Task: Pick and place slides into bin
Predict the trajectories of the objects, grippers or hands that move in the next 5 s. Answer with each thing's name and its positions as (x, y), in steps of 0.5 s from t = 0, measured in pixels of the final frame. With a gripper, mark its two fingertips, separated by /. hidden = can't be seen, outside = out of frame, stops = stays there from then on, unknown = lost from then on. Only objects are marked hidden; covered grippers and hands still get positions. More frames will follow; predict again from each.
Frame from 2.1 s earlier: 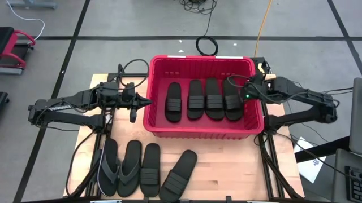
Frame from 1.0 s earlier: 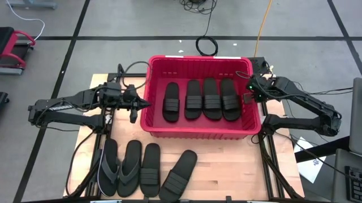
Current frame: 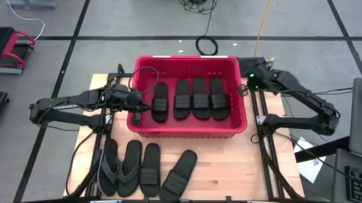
robot's left gripper: (152, 108)/(152, 108) (151, 107)/(151, 108) (151, 105)/(151, 106) (151, 105)/(151, 105) (151, 105)/(151, 105) (150, 105)/(150, 106) (150, 106)/(150, 106) (149, 106)/(149, 107) (145, 106)/(145, 107) stops
robot's right gripper: (247, 84)/(247, 84) (240, 104)/(240, 104) (234, 141)/(234, 141) (233, 142)/(233, 142) (232, 138)/(232, 138) (228, 133)/(228, 133) (206, 130)/(206, 130) (191, 153)/(191, 153) (189, 178)/(189, 178) (179, 180)/(179, 180) (174, 175)/(174, 175)

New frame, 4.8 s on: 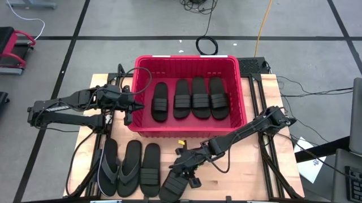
black slide sandal: (179, 176) (179, 176) (179, 176) (179, 176) (179, 176) (179, 176) (180, 175) (181, 175) (198, 119) (221, 92) (222, 93)
robot's left gripper: (144, 106)/(144, 107) (144, 106)/(145, 107) (145, 105)/(145, 106) (145, 105)/(145, 106) (145, 105)/(145, 106) (145, 105)/(145, 106) (145, 105)/(145, 106) (145, 105)/(145, 106) (146, 103)/(146, 104) (148, 96)/(148, 97) (146, 94)/(146, 95)
robot's right gripper: (176, 179)/(176, 179) (174, 167)/(174, 167) (183, 180)/(183, 180) (181, 178)/(180, 173) (181, 185)/(180, 179) (176, 188)/(175, 185) (175, 186)/(175, 186) (182, 185)/(181, 185) (194, 134)/(193, 134) (229, 92)/(229, 92) (224, 96)/(224, 96)

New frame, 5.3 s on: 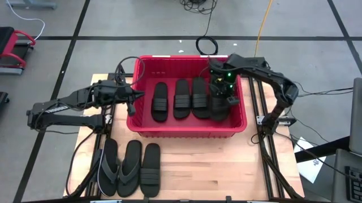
robot's left gripper: (144, 93)/(144, 94) (143, 90)/(144, 91) (143, 91)/(144, 92) (143, 91)/(144, 92) (144, 92)/(144, 93) (144, 92)/(144, 93) (144, 92)/(144, 93) (144, 92)/(145, 93) (131, 92)/(131, 93) (124, 124)/(124, 124) (143, 150)/(143, 150)
robot's right gripper: (223, 104)/(223, 104) (223, 106)/(223, 105) (225, 101)/(225, 100) (225, 98)/(225, 95) (221, 91)/(221, 87) (218, 92)/(218, 89) (218, 94)/(218, 93) (219, 88)/(219, 86) (204, 73)/(204, 73) (196, 99)/(196, 99) (217, 103)/(217, 103)

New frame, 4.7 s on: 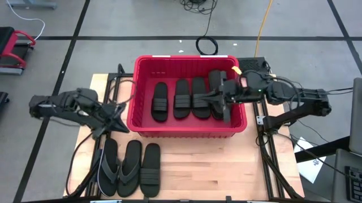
black slide sandal: (150, 170) (150, 170) (150, 170) (150, 170) (151, 172) (150, 177) (163, 130) (165, 92) (175, 86) (189, 87) (198, 89)
robot's left gripper: (128, 132)/(128, 132) (150, 159)/(150, 159) (145, 170)/(143, 177) (148, 170)/(145, 180) (151, 175)/(149, 182) (146, 193)/(146, 193) (163, 142)/(163, 143) (165, 109)/(165, 109) (167, 80)/(167, 80) (188, 85)/(188, 85) (195, 100)/(195, 100)
robot's right gripper: (201, 97)/(201, 97) (226, 112)/(226, 112) (232, 114)/(232, 114) (231, 112)/(231, 112) (232, 111)/(232, 111) (231, 112)/(231, 112) (231, 112)/(231, 112) (228, 111)/(228, 111) (227, 87)/(227, 87) stops

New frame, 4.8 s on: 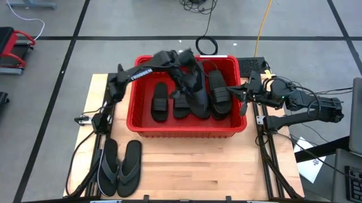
robot's left gripper: (192, 97)/(192, 97) (198, 102)/(198, 102) (200, 96)/(200, 96) (204, 91)/(201, 96) (204, 82)/(201, 91) (190, 86)/(188, 90) (163, 111)/(163, 111) (140, 134)/(140, 134) (133, 149)/(133, 149) (131, 167)/(131, 168) (130, 172)/(129, 178)
robot's right gripper: (227, 87)/(227, 87) (228, 89)/(228, 89) (229, 89)/(229, 89) (229, 89)/(229, 89) (229, 89)/(229, 89) (232, 90)/(232, 90) (237, 101)/(237, 101) (234, 95)/(234, 95) (231, 94)/(231, 94) (235, 96)/(235, 96) (235, 96)/(235, 96)

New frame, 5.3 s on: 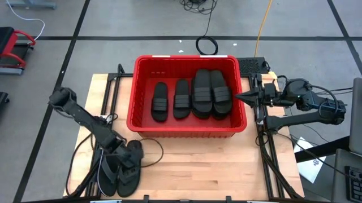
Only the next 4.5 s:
black flip-flop with grey straps: (130, 169) (131, 169) (131, 169) (131, 169) (131, 169) (131, 169) (132, 169) (144, 180) (147, 175) (156, 107)
robot's left gripper: (133, 170)/(135, 178) (134, 171)/(138, 178) (137, 174)/(139, 181) (132, 165)/(137, 171) (136, 162)/(140, 169) (134, 165)/(137, 173) (136, 172)/(138, 177) (144, 190)/(144, 190) (141, 190)/(141, 190) (155, 110)/(155, 110)

